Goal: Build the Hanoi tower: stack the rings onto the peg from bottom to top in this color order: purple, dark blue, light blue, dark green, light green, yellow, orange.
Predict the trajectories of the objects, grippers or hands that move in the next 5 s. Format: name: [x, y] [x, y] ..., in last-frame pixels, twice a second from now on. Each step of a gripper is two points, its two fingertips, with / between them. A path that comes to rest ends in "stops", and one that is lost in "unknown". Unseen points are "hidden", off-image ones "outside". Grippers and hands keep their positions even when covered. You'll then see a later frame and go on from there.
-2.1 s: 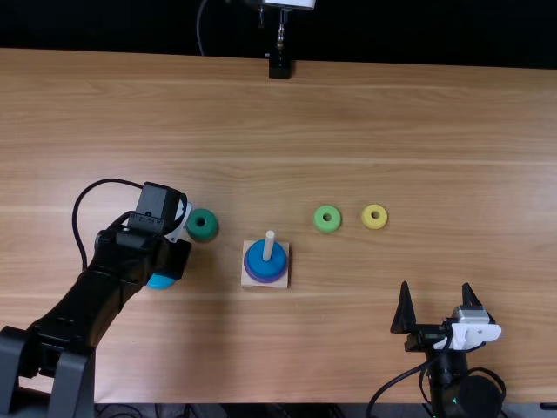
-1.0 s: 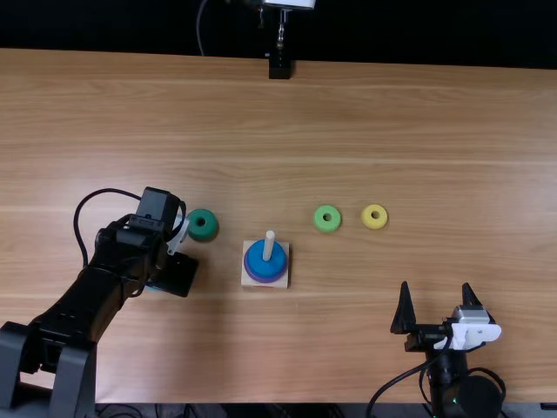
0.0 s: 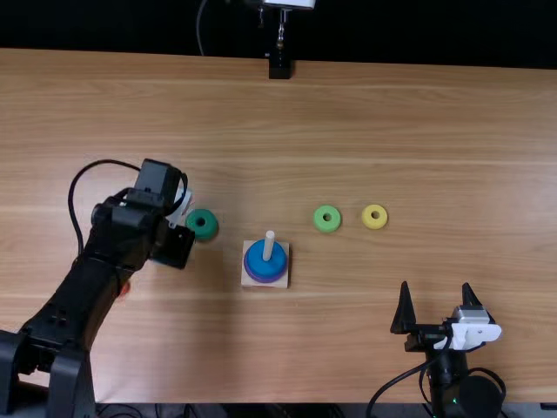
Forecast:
light blue ring: hidden [162, 233] hidden hidden hidden [267, 228] [270, 230] [270, 231] [267, 239] [264, 256] [264, 257]
robot's left gripper: [145, 241]/[180, 251] [146, 215]/[186, 226] [188, 206]/[230, 217] [225, 215]/[266, 227] [238, 215]/[278, 227] [248, 218]/[288, 229] [252, 221]/[292, 232] [252, 222]/[292, 233] [248, 231]/[287, 242] [246, 228]/[292, 241] [235, 197]/[289, 205]

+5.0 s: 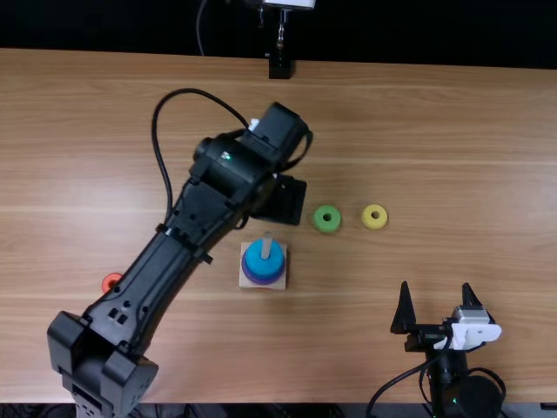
dark green ring: hidden [201, 225] [201, 225] [201, 225] [201, 225] [199, 223] [196, 221] [193, 219] [223, 219] [234, 221] [253, 225]
robot's left gripper: [235, 197]/[289, 205] [184, 172]/[239, 178] [174, 195]/[222, 209] [173, 202]/[220, 217] [173, 211]/[219, 226] [175, 212]/[218, 226] [181, 215]/[211, 225] [177, 212]/[209, 223] [207, 211]/[242, 222] [218, 213]/[255, 223] [237, 214]/[275, 226]

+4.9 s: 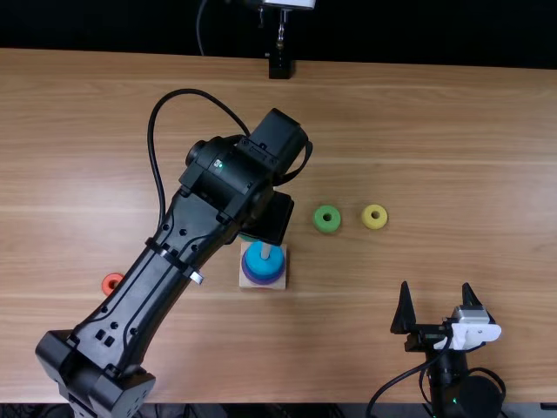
dark green ring: [252, 225] [261, 230] [263, 230] [266, 233] [267, 237] [266, 243] [266, 248] [265, 253] stops
robot's left gripper: [235, 215]/[273, 226] [245, 220]/[283, 231] [246, 221]/[284, 232] [251, 225]/[288, 236] [251, 226]/[288, 237] [247, 224]/[293, 238] [230, 207]/[284, 219] [165, 147]/[232, 147] [71, 188]/[134, 174] [78, 252]/[135, 247] [87, 270]/[144, 273]

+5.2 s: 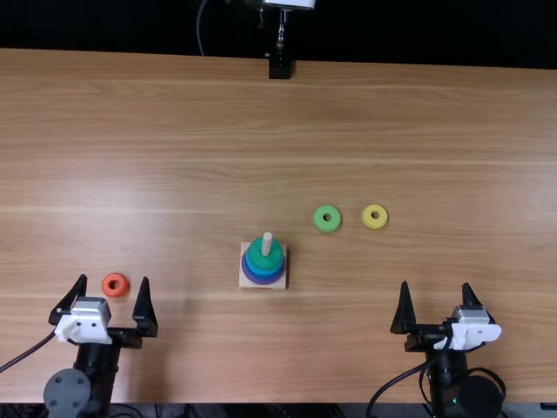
robot's right gripper: [405, 281]/[464, 282] [405, 281]/[464, 282] [405, 281]/[464, 282] [410, 278]/[470, 278] [448, 281]/[521, 282] [447, 230]/[521, 230] [379, 201]/[442, 192] [352, 212]/[407, 202] [312, 199]/[362, 185] [305, 201]/[352, 187] [300, 215]/[346, 201]

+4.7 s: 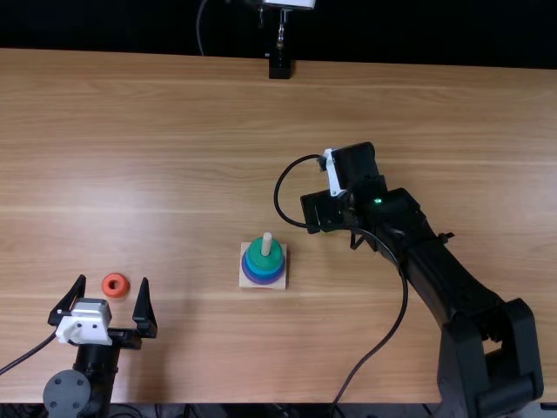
robot's right gripper: [305, 207]/[352, 193] [299, 214]/[345, 200] [299, 220]/[344, 206] [302, 222]/[341, 210] [309, 220]/[335, 212] [311, 237]/[337, 228] [310, 227]/[339, 216] [296, 212]/[326, 198] [265, 218]/[294, 199] [248, 230]/[277, 212] [247, 235]/[276, 216]

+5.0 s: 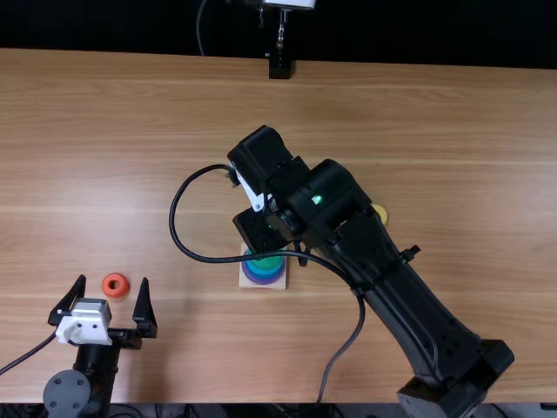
robot's right gripper: [247, 235]/[276, 216] [249, 240]/[278, 222] [250, 243]/[279, 224] [250, 243]/[279, 224] [251, 243]/[280, 225] [251, 242]/[279, 224] [250, 242]/[279, 224] [246, 245]/[280, 224] [239, 235]/[284, 208] [278, 150]/[328, 137] [333, 187]/[381, 181]

